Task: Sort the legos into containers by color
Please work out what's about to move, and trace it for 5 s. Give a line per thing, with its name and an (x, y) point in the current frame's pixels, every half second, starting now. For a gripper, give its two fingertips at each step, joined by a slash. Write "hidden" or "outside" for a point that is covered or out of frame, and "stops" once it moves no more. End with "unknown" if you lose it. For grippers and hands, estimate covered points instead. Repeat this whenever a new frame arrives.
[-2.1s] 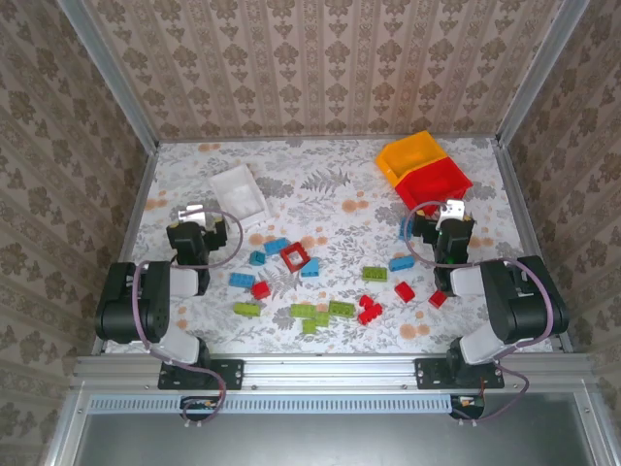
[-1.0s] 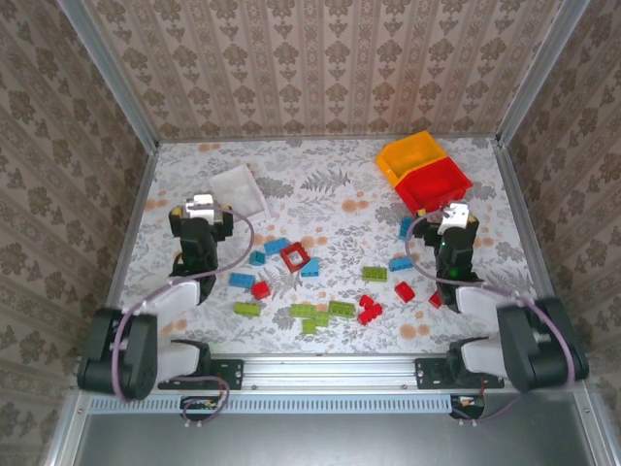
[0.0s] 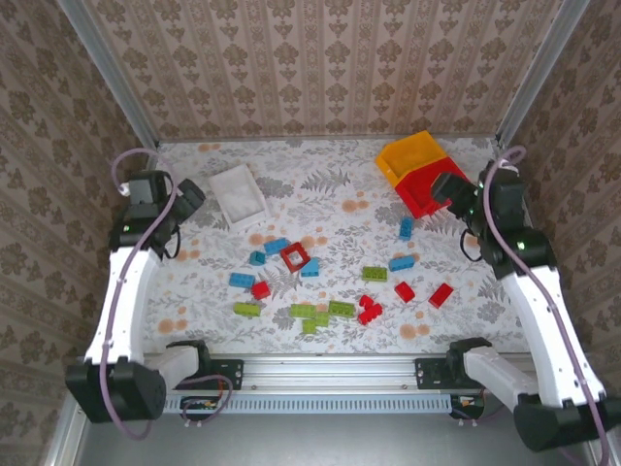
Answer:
white plastic bin: (239, 196) (239, 196) (239, 196) (239, 196) (239, 196) (239, 196) (239, 196) (252, 198) (278, 193) (284, 193) (283, 194)
yellow plastic bin: (410, 158) (410, 158) (410, 158) (388, 174) (364, 191) (345, 200) (339, 193) (333, 192) (329, 196) stops
red plastic bin: (433, 186) (433, 186) (433, 186) (417, 196) (400, 207) (387, 210) (382, 198) (377, 194) stops
blue rectangular brick: (406, 228) (406, 228) (406, 228) (400, 238) (394, 248) (390, 256) stops
robot's left gripper: (161, 219)/(190, 193) (197, 224)/(217, 206) (246, 201)/(267, 188) (262, 203)/(283, 191) (233, 197)/(255, 184) (200, 215)/(222, 199) (210, 203)/(222, 197) (226, 201)/(230, 200) (259, 189)/(261, 188) (265, 190)/(268, 190) (259, 192)/(270, 191)
robot's right gripper: (444, 182)/(477, 202) (436, 205)/(458, 221) (439, 192)/(454, 208) (439, 196)/(447, 204) (415, 198)/(419, 200) (406, 219)/(410, 220) (400, 196)/(403, 196) (392, 192)/(396, 193) (389, 195)/(392, 196) (389, 194)/(392, 194) (385, 193)/(398, 194)

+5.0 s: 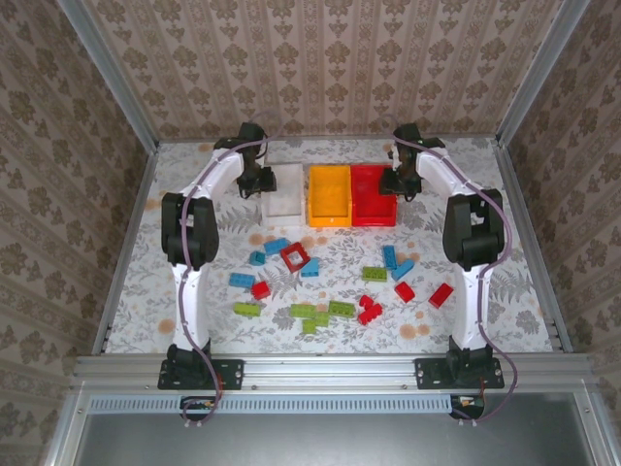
blue rectangular brick: (389, 257) (389, 257) (389, 257) (388, 251) (382, 227) (376, 206) (369, 207) (367, 208) hidden hidden hidden
red square frame brick: (295, 256) (295, 256) (295, 256) (295, 256) (295, 256) (295, 256) (295, 256) (295, 256) (295, 256) (294, 256) (284, 207)
robot's left gripper: (259, 192)/(270, 191) (249, 181)/(270, 175) (271, 209)/(297, 206) (293, 244)/(319, 248) (297, 244)/(323, 249) (300, 228)/(326, 232) (297, 228)/(321, 232) (274, 254)/(289, 250) (279, 265)/(292, 260) (286, 262)/(288, 261) (272, 211)/(275, 210)
robot's right gripper: (385, 193)/(398, 194) (392, 186)/(410, 190) (386, 231)/(406, 233) (382, 251)/(399, 252) (387, 254)/(396, 254) (370, 198)/(379, 199) (364, 202)/(379, 204) (356, 191)/(373, 192) (335, 229)/(351, 228) (335, 230)/(350, 229) (333, 220)/(347, 220)

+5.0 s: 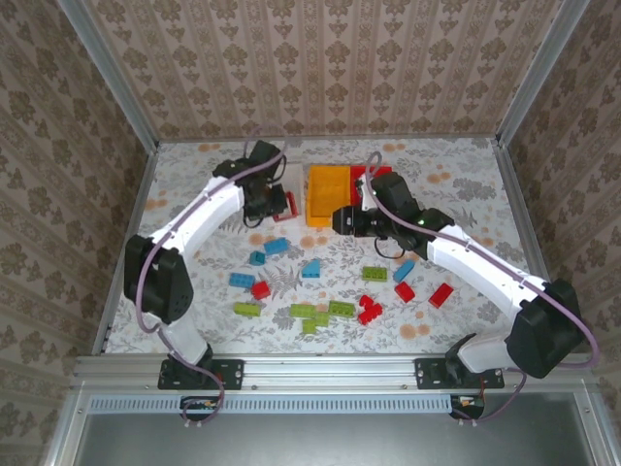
red square frame brick: (284, 207) (285, 191) stops
green rectangular brick: (375, 274) (375, 274) (375, 274) (375, 274) (375, 274) (372, 266) (367, 256) (355, 238) (324, 205) (329, 205) (331, 205)
robot's left gripper: (272, 212)/(275, 212) (272, 188)/(274, 188) (278, 190)/(283, 190) (272, 189)/(285, 188) (294, 217)/(317, 222) (289, 234)/(310, 244) (290, 236)/(310, 245) (268, 224)/(291, 228) (259, 219)/(281, 221) (251, 237)/(274, 237) (242, 295)/(269, 291)
robot's right gripper: (333, 221)/(348, 221) (307, 188)/(322, 187) (309, 193)/(325, 192) (333, 217)/(350, 216) (368, 253)/(386, 266) (371, 259)/(380, 282) (369, 264)/(373, 277) (345, 221)/(353, 227) (322, 205)/(330, 208) (319, 204)/(334, 208) (293, 230)/(315, 226)

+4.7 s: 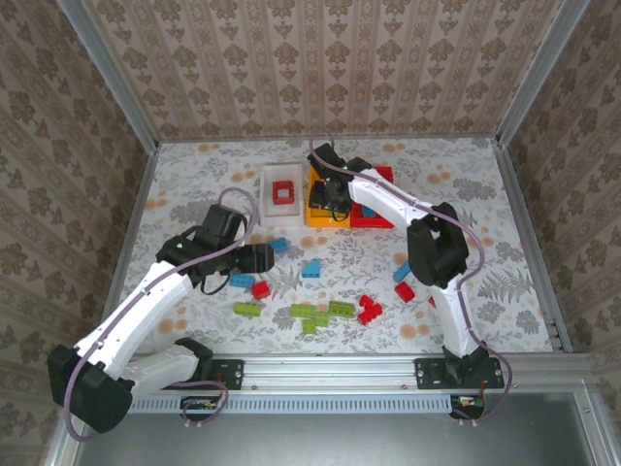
small red brick: (260, 289) (260, 289) (260, 289) (267, 264) (275, 233) (283, 201) (285, 210) stops
robot's left gripper: (244, 259)/(268, 258) (243, 300)/(270, 294) (248, 297)/(270, 290) (258, 283)/(271, 280) (272, 210)/(285, 207) (276, 205)/(288, 203) (274, 205)/(292, 202) (267, 206)/(287, 202) (255, 233)/(274, 231) (246, 245)/(265, 244) (246, 249)/(265, 248)
robot's right gripper: (317, 204)/(334, 207) (296, 253)/(317, 247) (299, 262)/(319, 256) (304, 257)/(323, 252) (318, 212)/(339, 212) (317, 200)/(337, 201) (319, 209)/(341, 210) (317, 263)/(339, 252) (293, 272)/(324, 265) (297, 272)/(322, 268) (304, 271)/(320, 268)

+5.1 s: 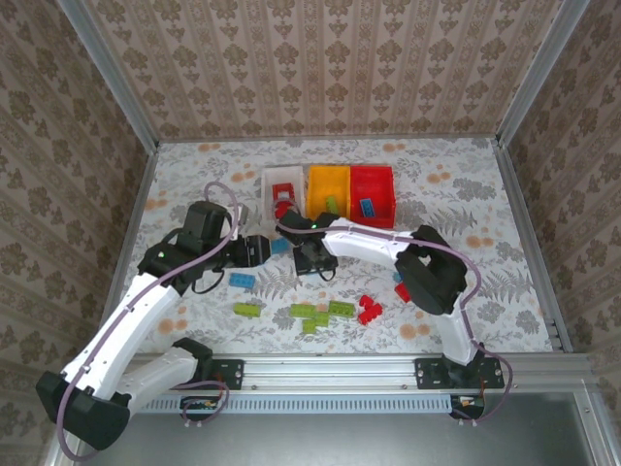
long green brick: (246, 310) (246, 310) (246, 310) (246, 310) (246, 310) (246, 310) (246, 309) (287, 248) (316, 207) (320, 207) (324, 207)
robot's left gripper: (248, 248)/(267, 248) (300, 204)/(319, 206) (330, 198)/(349, 203) (328, 204)/(347, 211) (257, 270)/(281, 271) (237, 317)/(257, 296) (244, 319)/(251, 307) (276, 243)/(281, 239) (331, 196)/(336, 195) (325, 208)/(330, 207) (320, 209)/(334, 208)
robot's right gripper: (306, 267)/(323, 265) (368, 196)/(384, 199) (363, 180)/(380, 185) (361, 179)/(380, 186) (328, 211)/(351, 209) (303, 294)/(314, 270) (305, 296)/(316, 271) (330, 239)/(351, 224) (355, 201)/(382, 196) (357, 206)/(384, 202) (360, 210)/(386, 207)

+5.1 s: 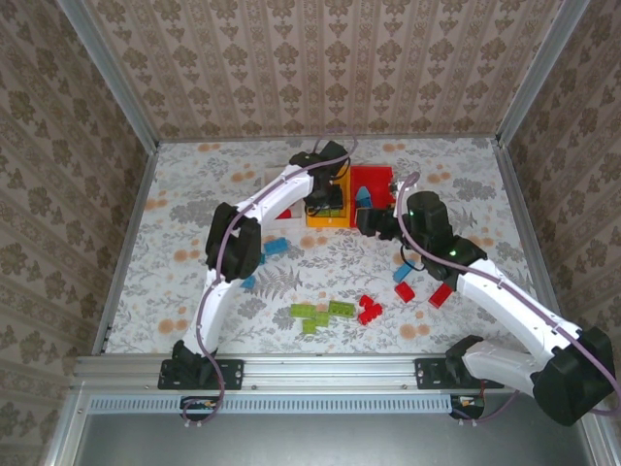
long blue brick: (404, 271) (404, 271) (404, 271) (399, 259) (376, 207) (373, 206) (377, 207) (381, 207) hidden hidden (382, 208)
robot's left gripper: (320, 209)/(334, 208) (324, 211)/(344, 214) (325, 235)/(343, 243) (327, 235)/(345, 243) (316, 205)/(335, 210) (311, 204)/(331, 208) (318, 225)/(337, 235) (368, 277)/(380, 297) (396, 263)/(416, 272) (389, 269)/(412, 264) (394, 294)/(415, 284)
robot's right gripper: (361, 211)/(387, 207) (392, 240)/(412, 247) (403, 258)/(418, 271) (403, 263)/(406, 266) (374, 200)/(380, 201) (374, 201)/(384, 201) (371, 187)/(385, 188) (400, 218)/(422, 223) (442, 213)/(467, 222) (443, 187)/(473, 192) (454, 192)/(484, 197)

